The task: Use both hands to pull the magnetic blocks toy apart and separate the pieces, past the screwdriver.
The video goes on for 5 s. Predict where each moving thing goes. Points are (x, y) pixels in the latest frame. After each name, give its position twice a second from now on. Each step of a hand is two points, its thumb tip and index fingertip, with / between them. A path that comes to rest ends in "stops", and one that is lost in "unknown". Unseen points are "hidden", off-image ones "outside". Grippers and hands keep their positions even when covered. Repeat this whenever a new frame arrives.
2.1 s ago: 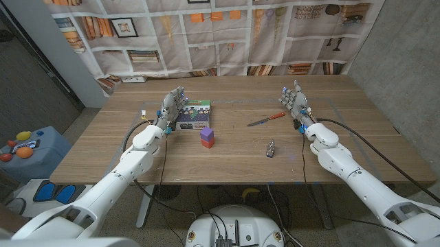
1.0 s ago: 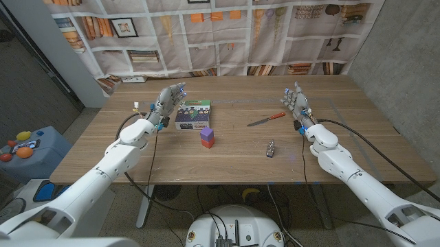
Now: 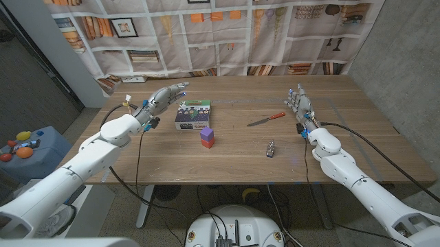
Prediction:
left robot hand: (185, 94)/(188, 84) (186, 93)/(192, 84) (192, 95)/(197, 88) (196, 102)/(200, 93) (195, 108)/(202, 98) (195, 114)/(205, 103) (194, 120)/(207, 108) (196, 124)/(209, 112) (198, 128)/(210, 112) (199, 131)/(210, 112) (200, 136)/(210, 114)
right robot hand: (290, 91)/(299, 84) (292, 91)/(300, 84) (294, 91)/(302, 84) (295, 91)/(304, 84) (297, 91)/(306, 85) (298, 91)/(308, 85) (300, 91)/(309, 85) (302, 93)/(311, 86) stops

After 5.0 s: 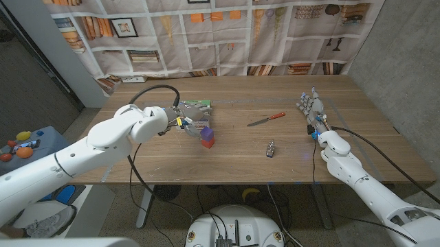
purple magnetic cube: (207, 134) (207, 134) (207, 134) (207, 134) (207, 134) (206, 134) (205, 133) (204, 131) (204, 128) (206, 121) (209, 115)
red magnetic cube: (208, 141) (208, 141) (208, 141) (208, 141) (208, 141) (208, 141) (207, 141) (205, 139) (205, 135) (207, 130) (211, 123)
left robot hand: (200, 136)/(210, 114) (201, 138)/(210, 115) (201, 140)/(210, 119) (201, 141)/(209, 123) (203, 140)/(208, 126) (205, 139)/(207, 126) (204, 139)/(206, 126) (203, 136)/(206, 124) (203, 132)/(206, 120) (206, 127)/(207, 114) (209, 121)/(208, 106)

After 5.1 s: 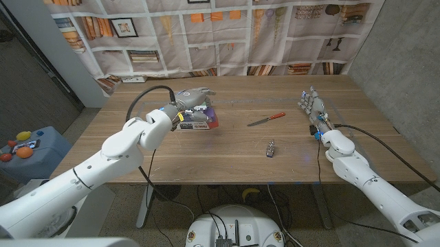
purple magnetic cube: (210, 113) (214, 110) (218, 105) (222, 100) (226, 95) (230, 91) (234, 87) (238, 85) (242, 84) (245, 84) (248, 85)
red magnetic cube: (212, 121) (218, 117) (224, 112) (229, 106) (234, 100) (239, 93) (244, 89) (248, 87) (252, 85) (256, 85) (259, 86)
left robot hand: (210, 120)/(208, 104) (214, 115)/(212, 102) (220, 110)/(215, 97) (224, 104)/(217, 92) (229, 99)/(221, 89) (233, 94)/(224, 85) (236, 91)/(228, 83) (240, 88)/(231, 82) (244, 86)/(235, 80) (247, 86)/(238, 81) (249, 87)/(241, 81)
right robot hand: (304, 92)/(311, 86) (300, 90)/(307, 84) (296, 87)/(302, 82) (293, 85)/(298, 79) (289, 83)/(295, 79) (286, 84)/(292, 80) (285, 86)/(291, 84) (283, 86)/(288, 85) (281, 86)/(285, 86) (278, 85)/(283, 86) (274, 84)/(279, 85)

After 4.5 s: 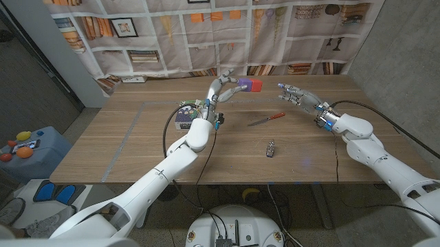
purple magnetic cube: (245, 84) (248, 85) (251, 86) (253, 86) (255, 86) (256, 87) stops
red magnetic cube: (256, 85) (259, 86) (262, 86) (264, 87) (266, 87) (267, 88) stops
left robot hand: (247, 86)/(238, 81) (249, 87)/(241, 81) (252, 87)/(244, 82) (254, 87)/(247, 82) (255, 87)/(249, 82) stops
right robot hand: (278, 85)/(283, 86) (274, 84)/(279, 85) (270, 84)/(275, 85) (270, 86)/(273, 85) (271, 87)/(272, 84) stops

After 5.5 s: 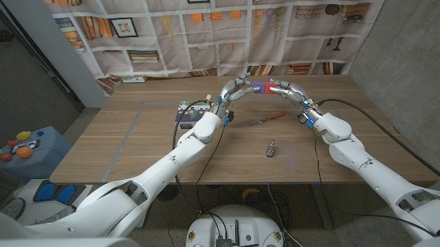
purple magnetic cube: (259, 88) (259, 88) (258, 88) (256, 88) (254, 87) (252, 87) (248, 89) (243, 93) (238, 95) (233, 97) (228, 99)
red magnetic cube: (271, 88) (271, 88) (270, 88) (272, 88) (273, 87) (275, 87) (277, 88) (279, 91) (280, 94) (281, 97) (282, 100)
left robot hand: (260, 89)/(252, 84) (260, 89)/(252, 84) (259, 89)/(252, 84) (257, 88)/(250, 84) (255, 88)/(247, 83) (253, 88)/(245, 83) (250, 91)/(242, 85) (244, 94)/(237, 87) (239, 97)/(233, 89) (234, 99)/(229, 90) (229, 102)/(224, 92)
right robot hand: (269, 89)/(271, 80) (269, 89)/(271, 80) (269, 89)/(271, 81) (271, 89)/(273, 81) (272, 88)/(275, 80) (274, 88)/(277, 80) (277, 89)/(281, 80) (278, 92)/(283, 83) (278, 95)/(285, 86) (279, 99)/(285, 89) (280, 102)/(286, 93)

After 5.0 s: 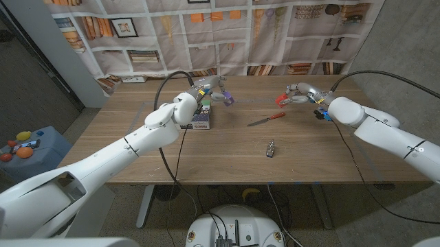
purple magnetic cube: (228, 99) (228, 103) (228, 108) (227, 112) (227, 115) (226, 118) (225, 120) stops
red magnetic cube: (282, 100) (283, 105) (285, 109) (286, 114) (286, 116) (287, 119) (286, 121) stops
left robot hand: (229, 102)/(224, 92) (229, 106)/(224, 97) (230, 111)/(225, 101) (230, 116)/(225, 106) (230, 118)/(224, 108) (230, 120)/(224, 111) (229, 122)/(224, 114) (229, 124)/(223, 115) (229, 125)/(223, 116) stops
right robot hand: (280, 102)/(286, 93) (281, 107)/(287, 97) (283, 112)/(288, 101) (284, 116)/(289, 105) (284, 119)/(288, 107) (285, 122)/(288, 110) (285, 123)/(288, 112) (285, 124)/(288, 113) (284, 125)/(288, 113) stops

